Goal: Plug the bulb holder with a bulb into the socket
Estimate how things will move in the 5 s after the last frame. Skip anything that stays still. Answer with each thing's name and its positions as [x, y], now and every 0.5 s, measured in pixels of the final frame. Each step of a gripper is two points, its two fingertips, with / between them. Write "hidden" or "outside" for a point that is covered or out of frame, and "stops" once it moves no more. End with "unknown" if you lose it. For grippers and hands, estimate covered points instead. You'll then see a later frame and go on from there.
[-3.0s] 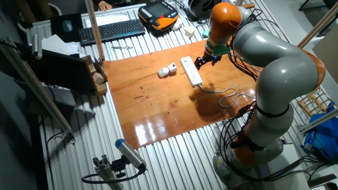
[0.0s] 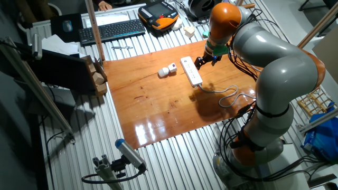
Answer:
gripper: [198, 69]/[211, 66] [199, 69]/[210, 66] [202, 69]/[207, 67] [204, 68]/[204, 68] [203, 68]/[203, 68] [201, 69]/[201, 69] [196, 71]/[196, 71] [193, 72]/[193, 72] [188, 74]/[188, 74] [185, 75]/[185, 75] [184, 74]/[184, 74]

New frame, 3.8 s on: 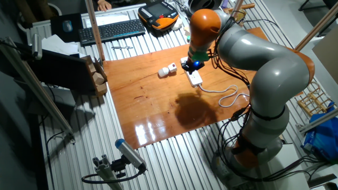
gripper: [190, 73]/[190, 73] [186, 75]/[186, 75] [184, 75]/[184, 75] [185, 74]/[185, 74] [184, 74]/[184, 74] [184, 74]/[184, 74] [181, 74]/[181, 74] [178, 74]/[178, 74] [176, 73]/[176, 73] [176, 70]/[176, 70] [176, 70]/[176, 70]

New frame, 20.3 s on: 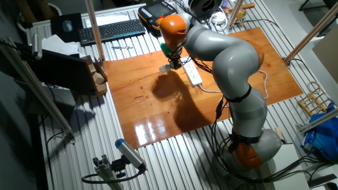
white bulb holder with bulb: [168, 67] [172, 67] [175, 67] [178, 67] [181, 67] [183, 68] [184, 69] stops
gripper: [173, 64]/[176, 69] [176, 63]/[179, 68] [180, 63]/[182, 69] [182, 64]/[185, 69] [185, 64]/[188, 70] [187, 66]/[190, 71] stops

